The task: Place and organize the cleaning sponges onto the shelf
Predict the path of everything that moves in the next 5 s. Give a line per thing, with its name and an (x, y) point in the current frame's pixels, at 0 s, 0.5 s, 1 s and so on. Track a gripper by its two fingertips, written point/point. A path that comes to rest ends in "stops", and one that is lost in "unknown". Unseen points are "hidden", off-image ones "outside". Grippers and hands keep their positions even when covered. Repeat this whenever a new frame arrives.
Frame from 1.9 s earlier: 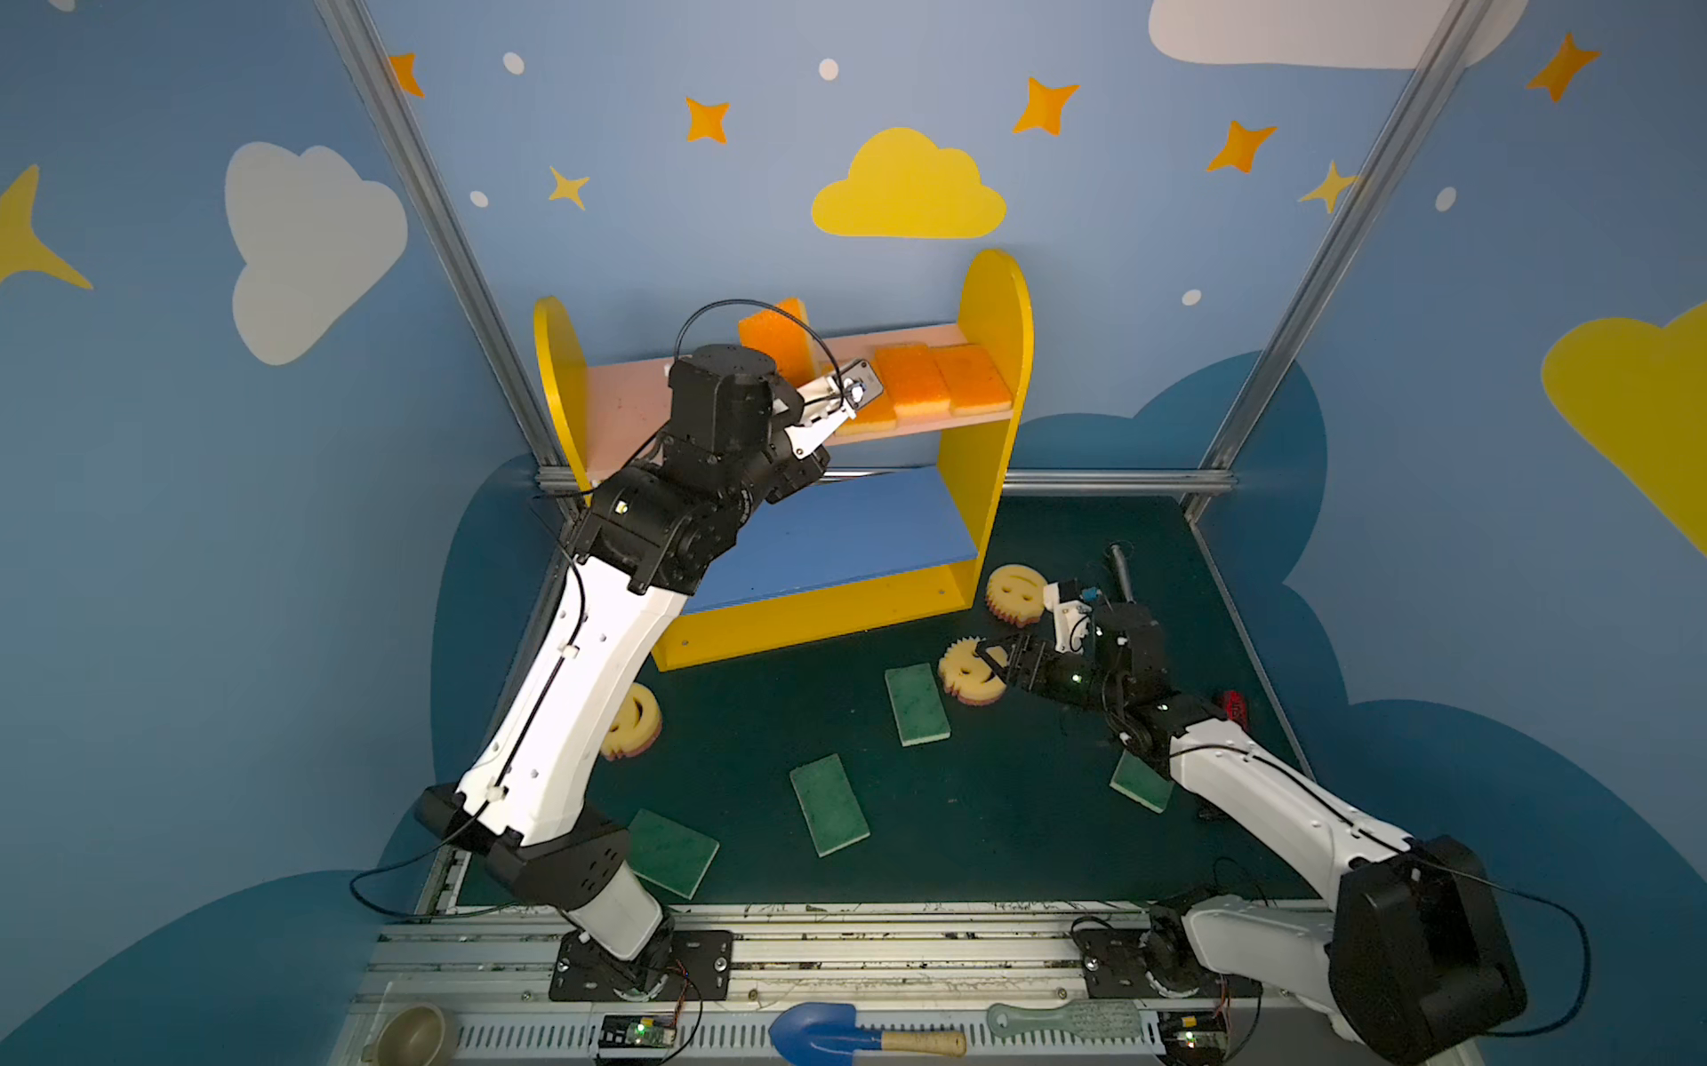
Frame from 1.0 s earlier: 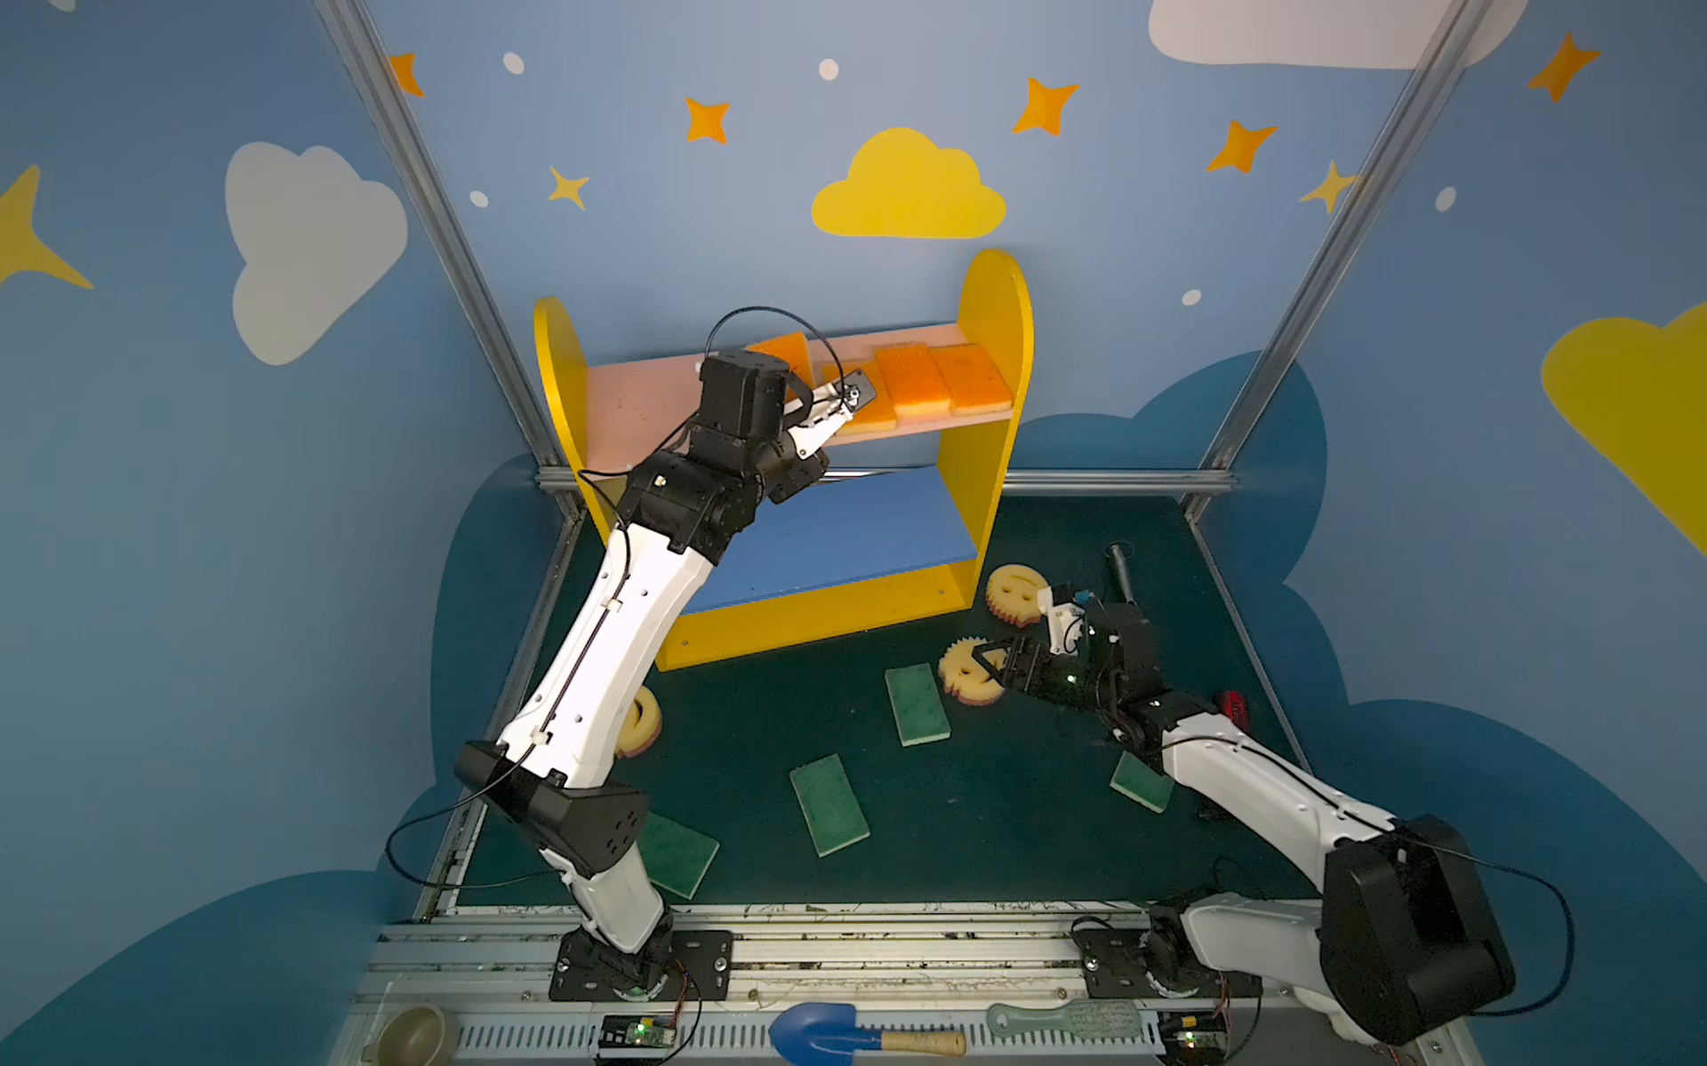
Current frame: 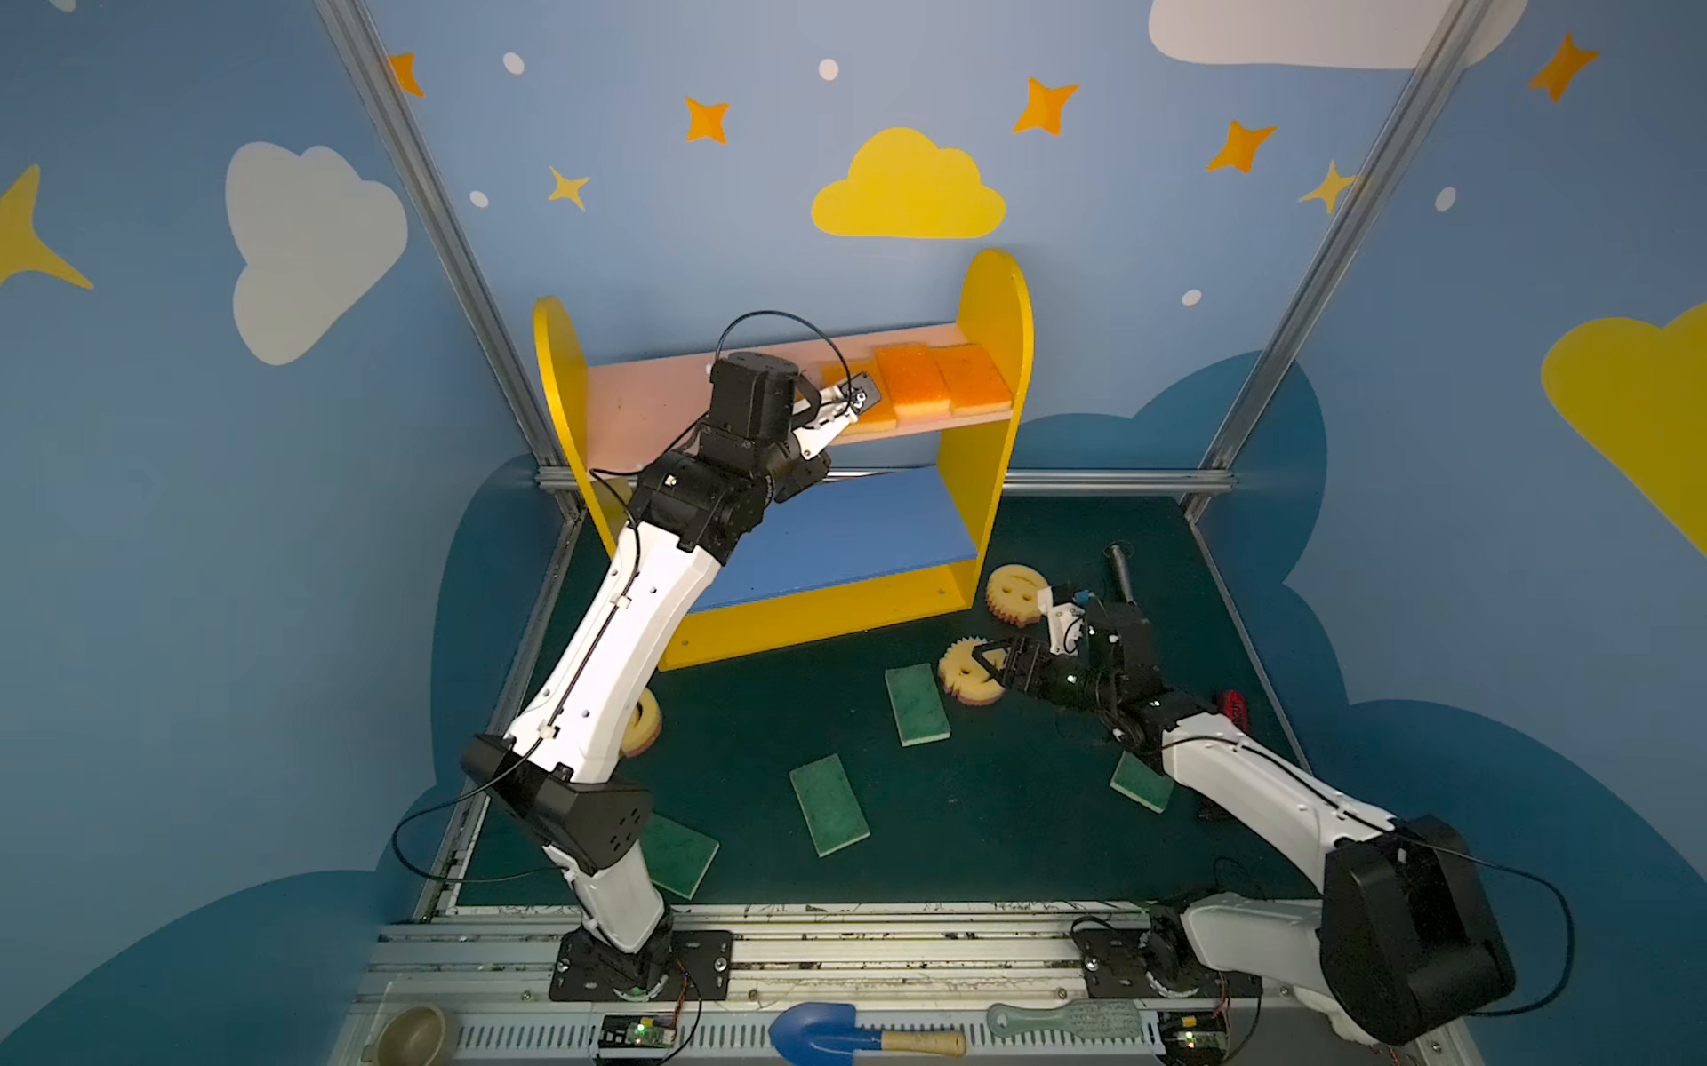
robot's left gripper: (794, 420)/(795, 422) (817, 421)/(817, 421) (818, 426)/(818, 427) (813, 427)/(814, 427) (819, 427)/(819, 427) (808, 414)/(826, 457) (788, 408)/(823, 466) (865, 440)/(866, 440) (874, 450)/(874, 450) (855, 435)/(855, 435) (845, 427)/(846, 429)

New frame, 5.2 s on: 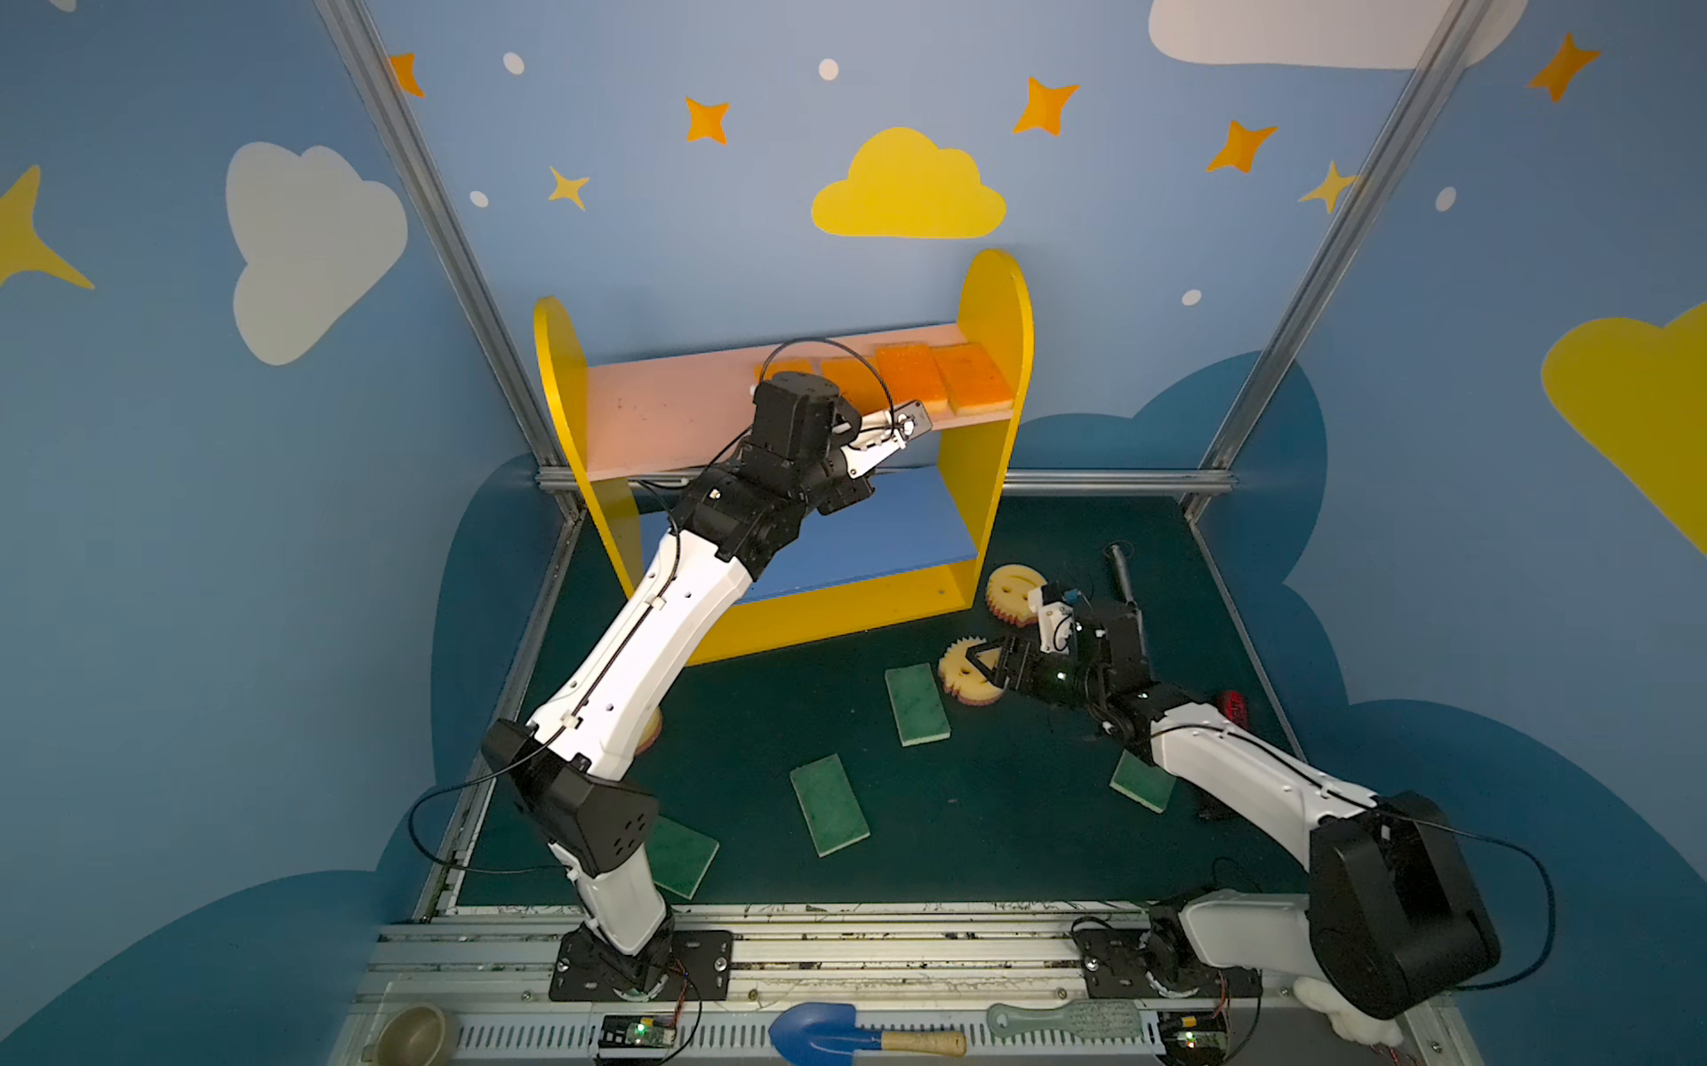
green sponge: (829, 805) (829, 805) (829, 805) (829, 805) (830, 801) (835, 781) (860, 691) (895, 587) (915, 537) (930, 521) (940, 522)
robot's left gripper: (850, 424)/(861, 444) (864, 433)/(910, 499) (814, 648)/(849, 665) (785, 779)/(812, 778) (802, 807)/(822, 803) (810, 797)/(810, 797) (824, 676)/(824, 676) (878, 579)/(878, 579) (900, 524)/(900, 524) (914, 501)/(914, 500) (918, 519)/(918, 518)
robot's right gripper: (968, 653)/(997, 664) (969, 652)/(998, 663) (960, 652)/(989, 661) (938, 670)/(969, 676) (931, 668)/(963, 673) (933, 671)/(966, 676) (955, 667)/(987, 674) stops

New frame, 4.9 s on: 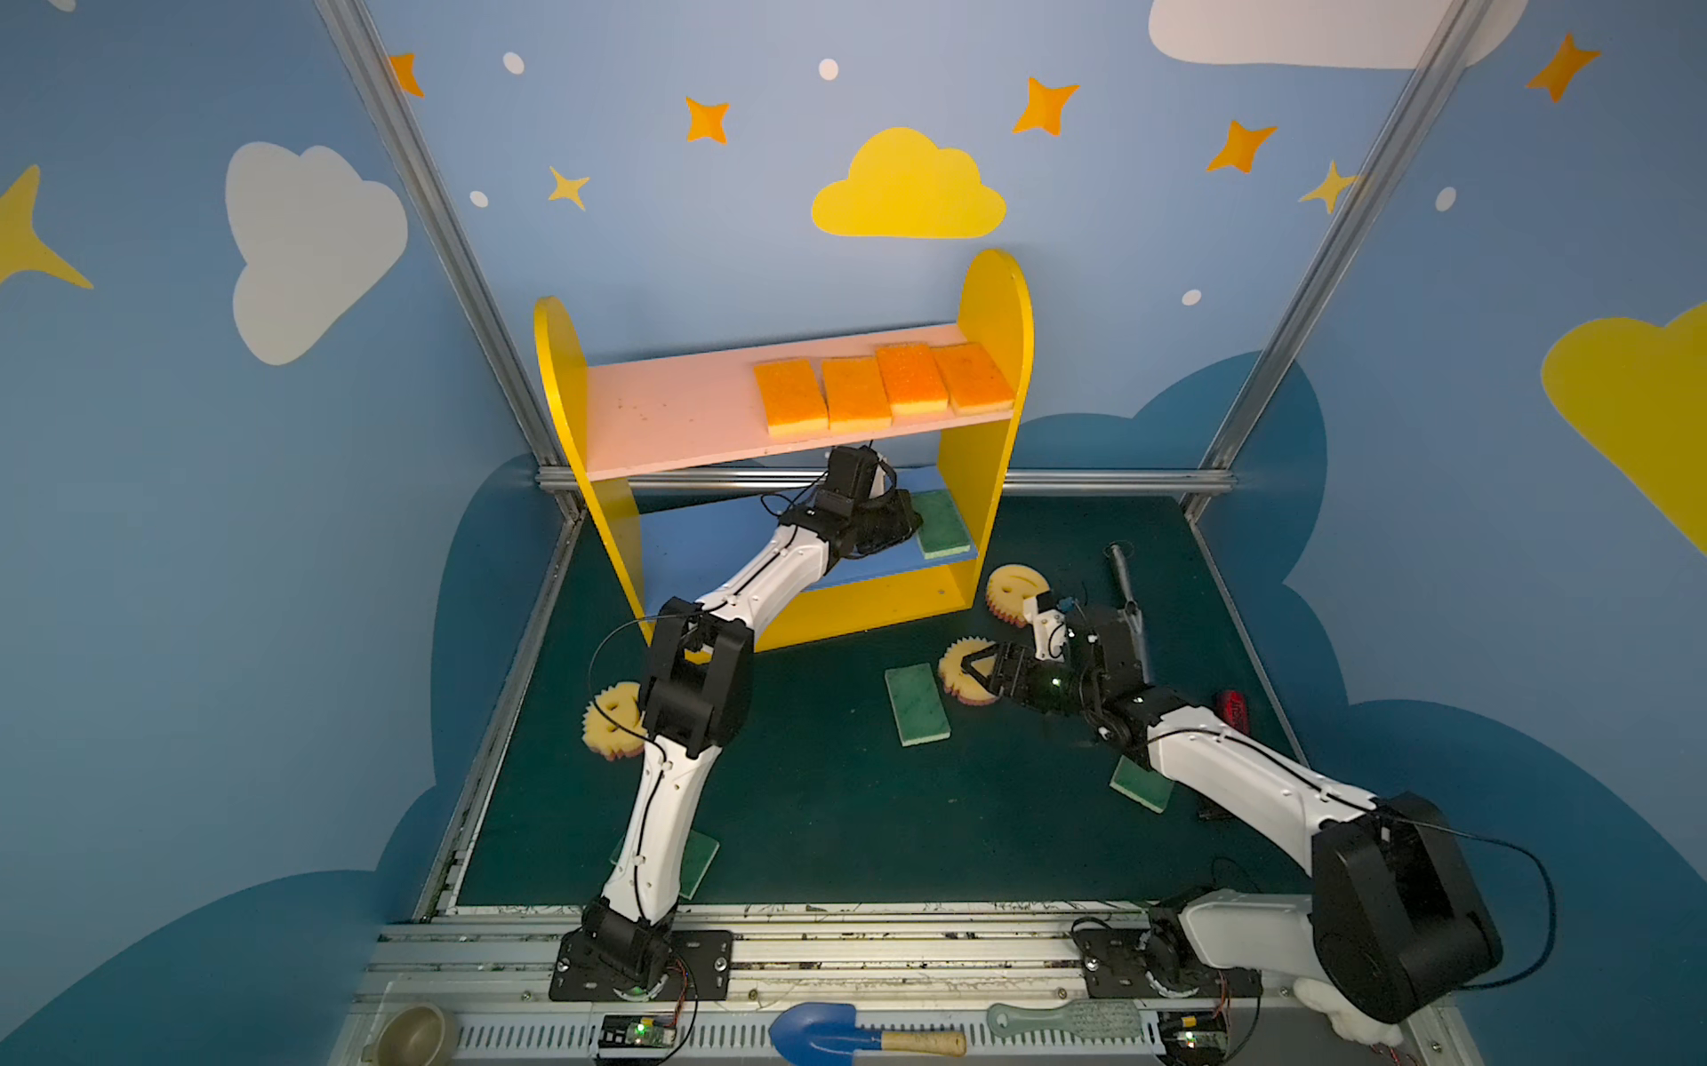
green sponge: (918, 704) (918, 704) (918, 704) (918, 704) (918, 704) (918, 704) (921, 705) (925, 706) (908, 664) (892, 601) (891, 551)
robot's left gripper: (918, 519)/(918, 519) (924, 517)/(925, 516) (907, 523)/(952, 501) (905, 555)/(960, 543) (879, 648)/(938, 646) (875, 698)/(922, 690) (889, 693)/(921, 684) (902, 712)/(911, 709) (891, 689)/(892, 689) (871, 599)/(871, 599) (871, 548)/(871, 548)

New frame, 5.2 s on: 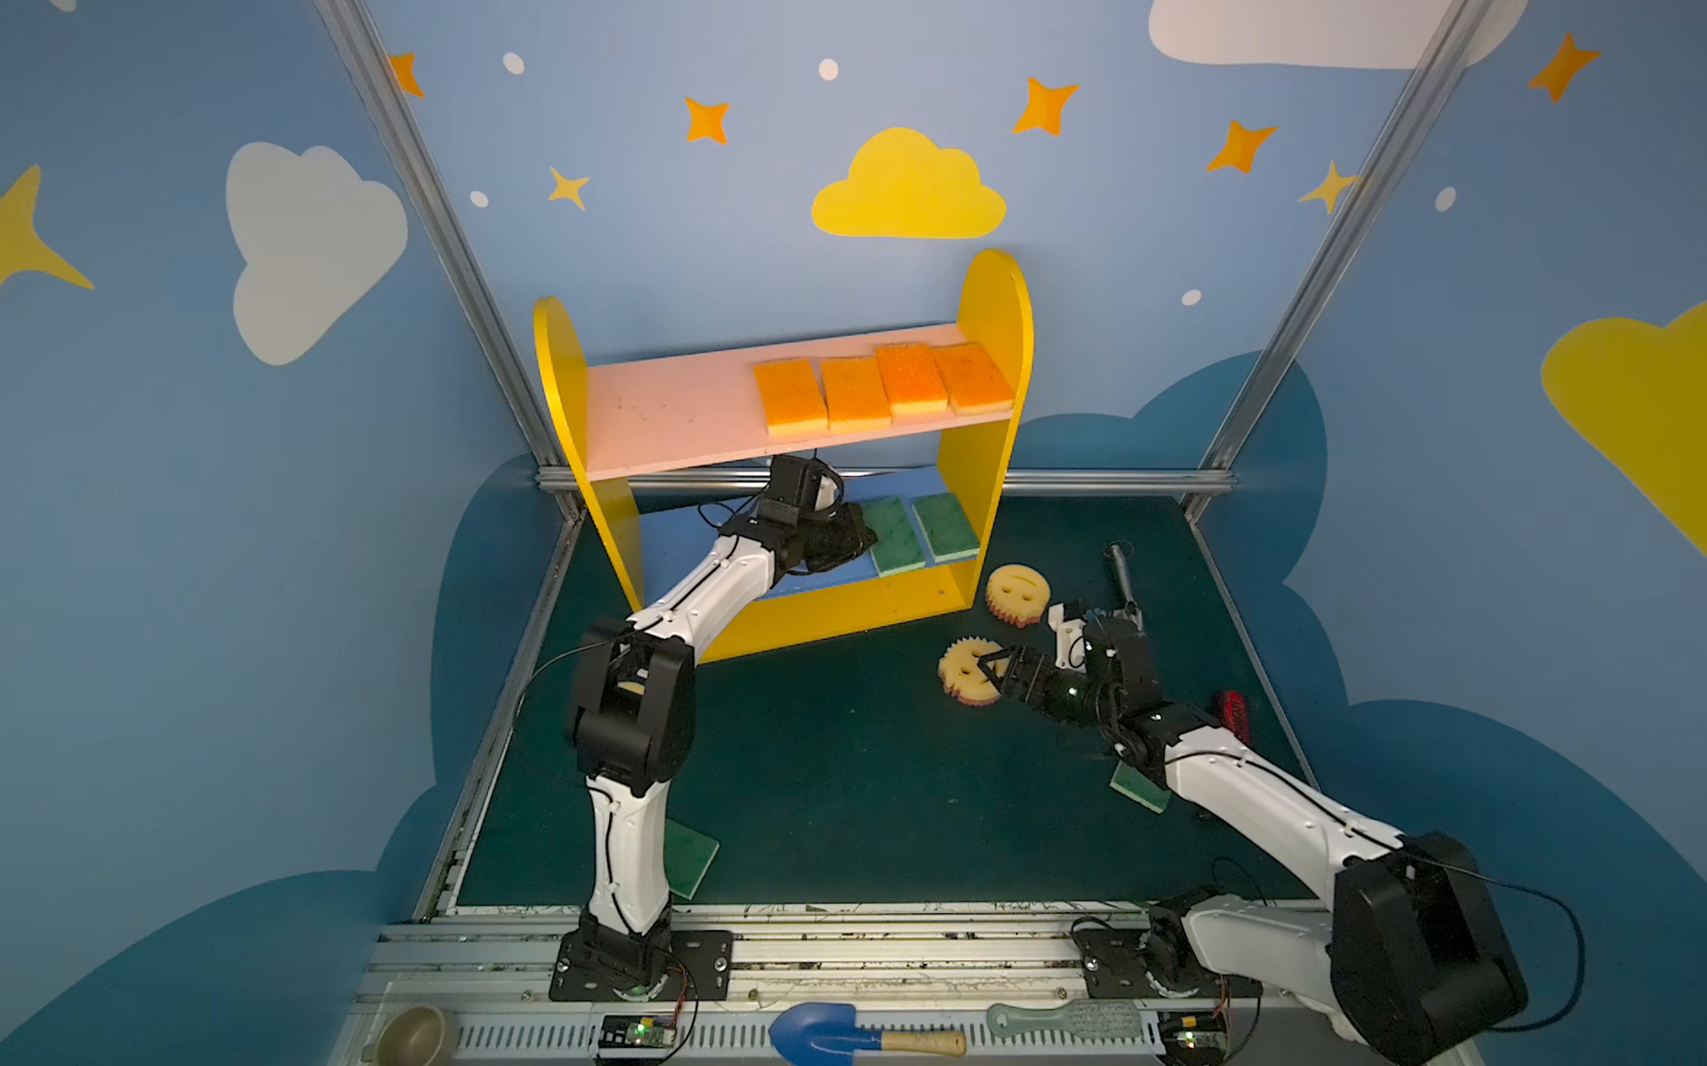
green sponge: (664, 853) (664, 853) (664, 853) (664, 853) (664, 853) (664, 853) (664, 853) (674, 843) (697, 820) (798, 766) (920, 706)
robot's left gripper: (870, 536)/(871, 535) (876, 532)/(876, 531) (878, 532)/(893, 524) (846, 563)/(877, 549) (763, 685)/(820, 665) (692, 807)/(749, 764) (656, 875)/(708, 815) (661, 873)/(705, 823) (672, 856)/(698, 839) (859, 724)/(877, 715) (895, 708)/(953, 693)

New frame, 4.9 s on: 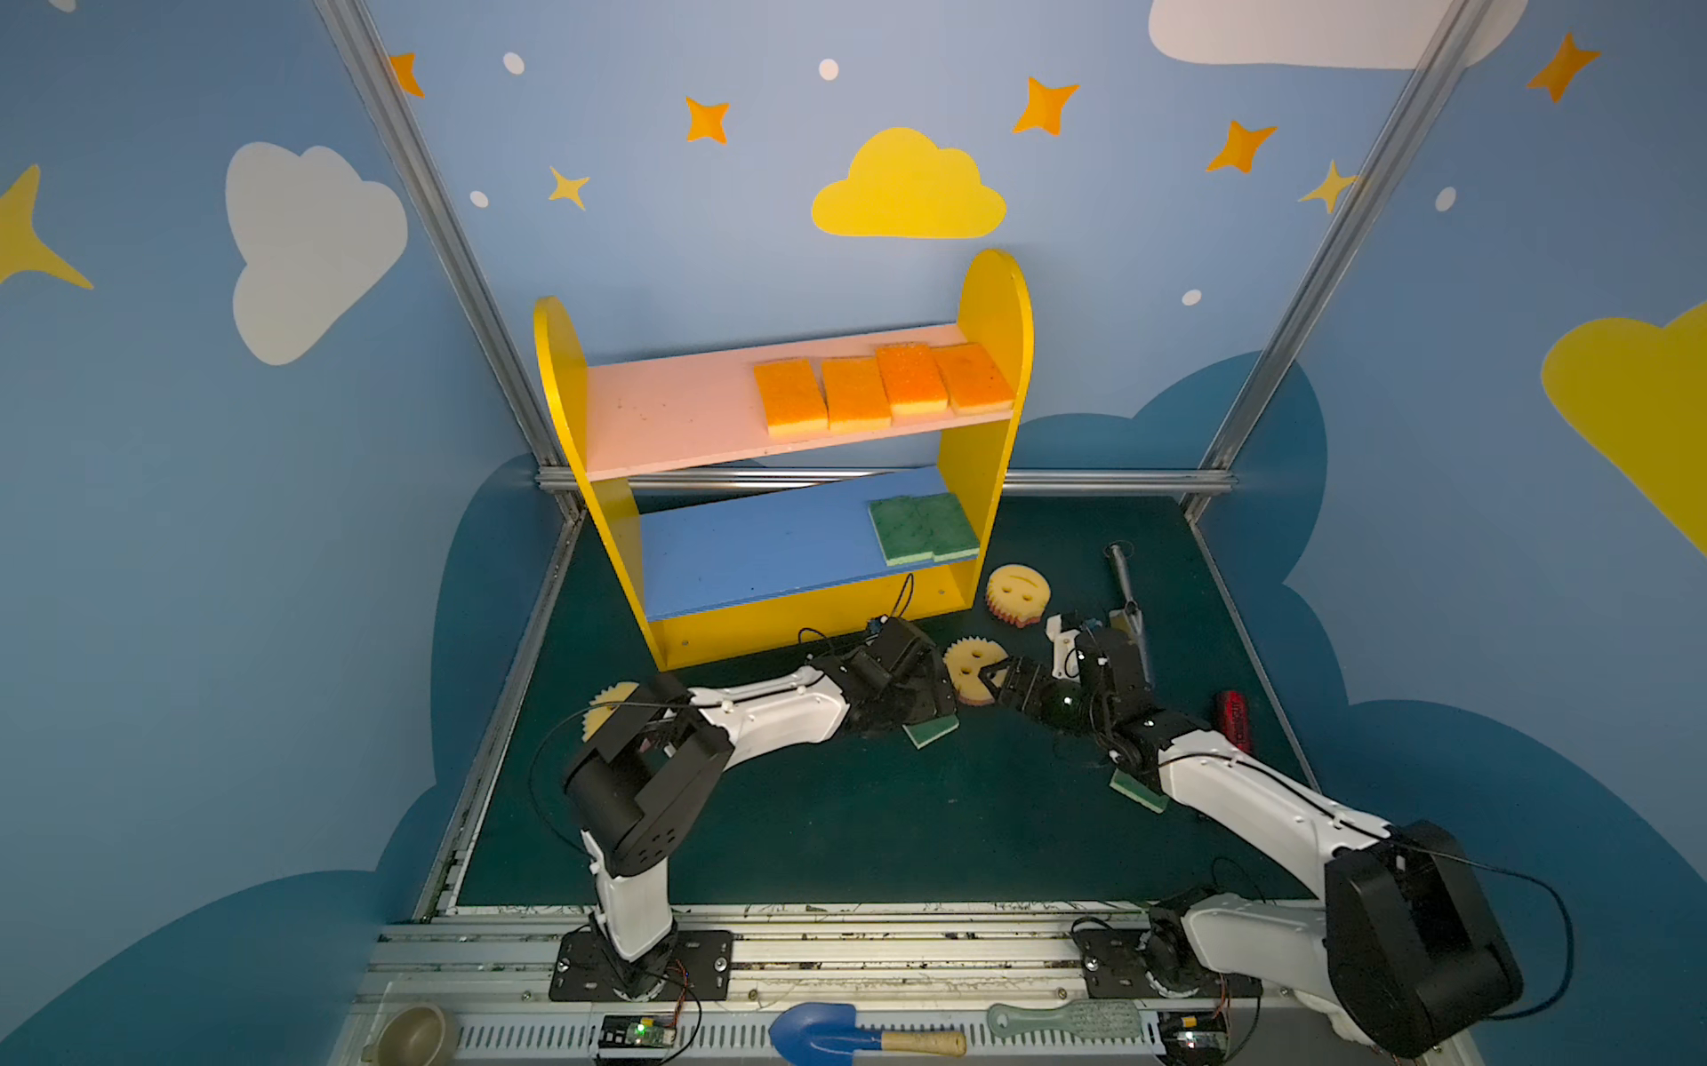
green sponge: (920, 706) (921, 705) (922, 704) (922, 702) (910, 682) (871, 615) (848, 568) (845, 545) (847, 538) stops
robot's left gripper: (895, 712)/(953, 694) (897, 692)/(930, 681) (886, 715)/(915, 701) (901, 706)/(911, 700) (887, 680)/(887, 679) (845, 612)/(845, 612) (828, 571)/(828, 571) (819, 539)/(820, 539) (821, 531)/(821, 531) (833, 533)/(843, 525) (820, 538)/(857, 512)

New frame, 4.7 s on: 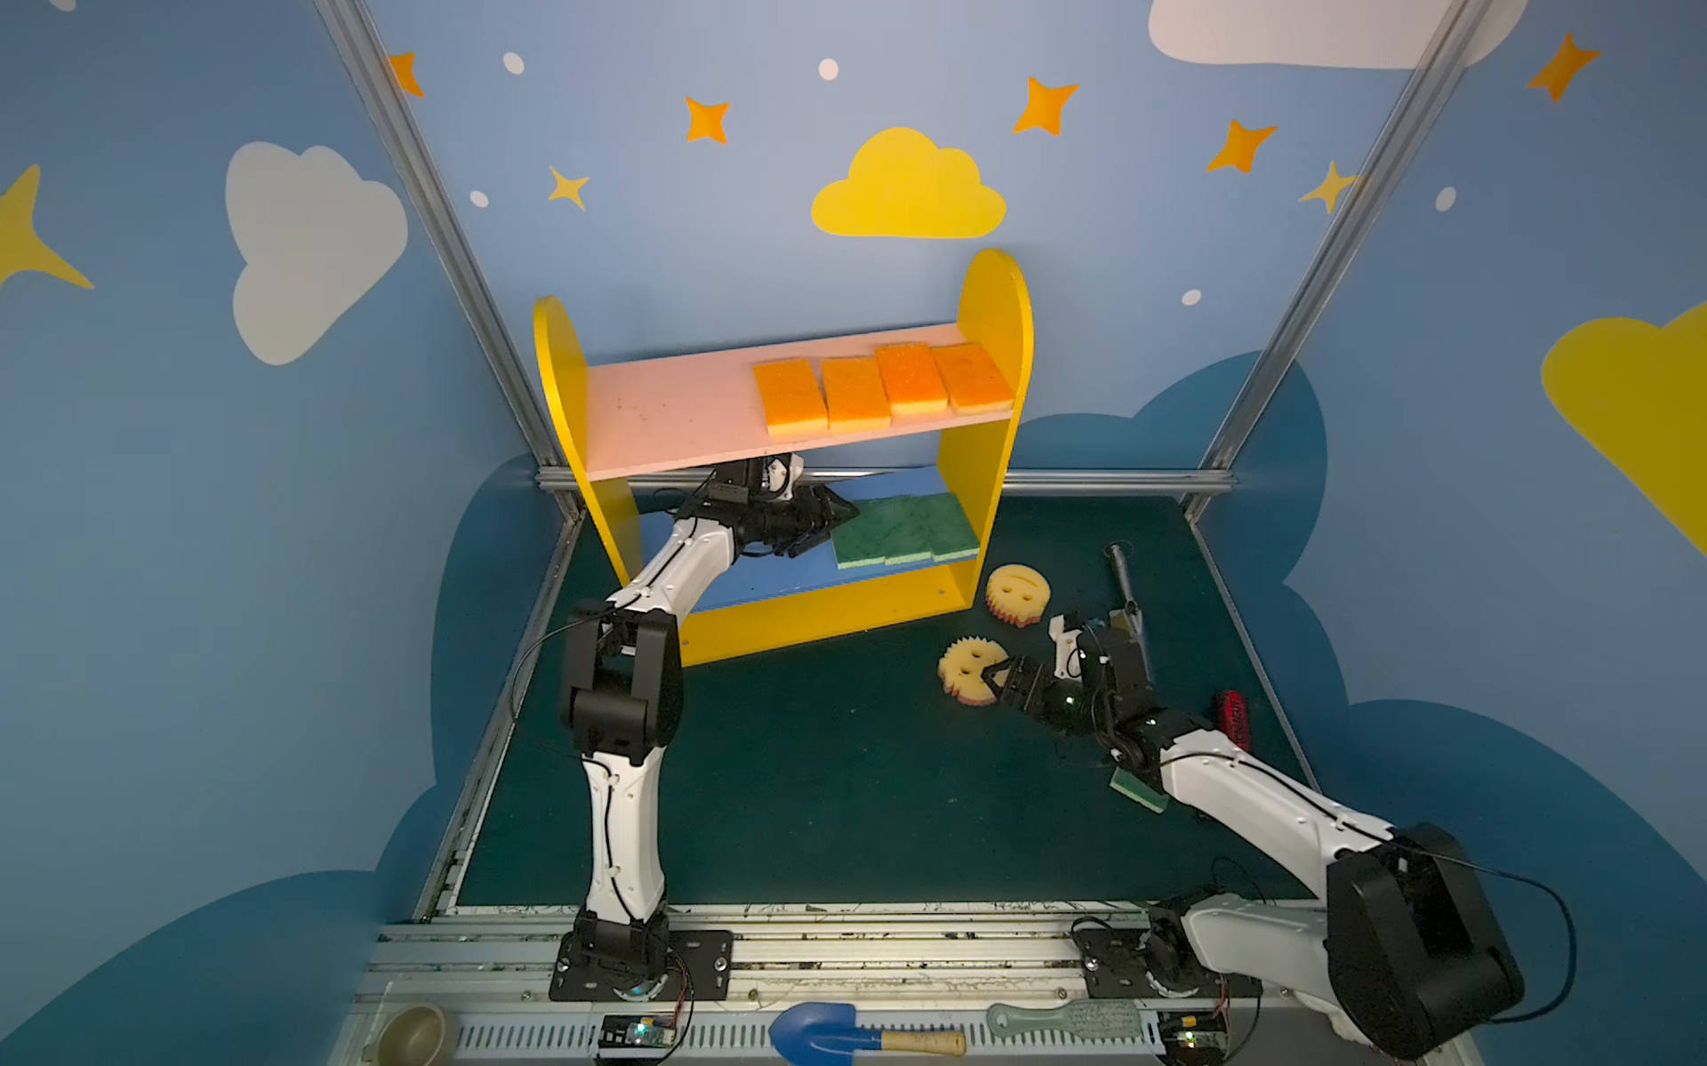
green sponge: (1149, 768) (1149, 768) (1149, 768) (1149, 766) (1133, 756) (1054, 730) (1019, 732) (1016, 733) (1018, 734) (1022, 734) (1009, 712)
robot's left gripper: (828, 532)/(854, 512) (811, 553)/(851, 528) (834, 617)/(884, 606) (827, 657)/(880, 658) (830, 671)/(879, 677) (852, 684)/(875, 688) (906, 714)/(923, 716) (977, 730)/(993, 732) (994, 722)/(1007, 723) (1001, 726)/(1001, 726) (1003, 703)/(1004, 703)
robot's right gripper: (986, 673)/(1025, 693) (986, 674)/(1023, 691) (1002, 663)/(1049, 680) (1113, 708)/(1162, 746) (1095, 722)/(1143, 758) (1004, 705)/(1050, 728) (989, 692)/(1029, 715) (1049, 701)/(1083, 733) (1053, 698)/(1084, 730) (1057, 699)/(1087, 729) (1069, 704)/(1100, 735)

